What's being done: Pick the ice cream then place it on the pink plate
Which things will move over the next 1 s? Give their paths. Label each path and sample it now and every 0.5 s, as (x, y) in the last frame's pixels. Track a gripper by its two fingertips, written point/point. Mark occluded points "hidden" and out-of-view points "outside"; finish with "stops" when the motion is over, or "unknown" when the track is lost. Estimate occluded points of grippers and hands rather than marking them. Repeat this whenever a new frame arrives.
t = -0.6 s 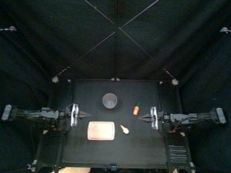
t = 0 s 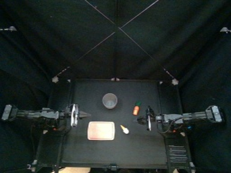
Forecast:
right gripper: (134, 122)/(134, 121) (130, 129)/(131, 122) (125, 132)/(128, 126)

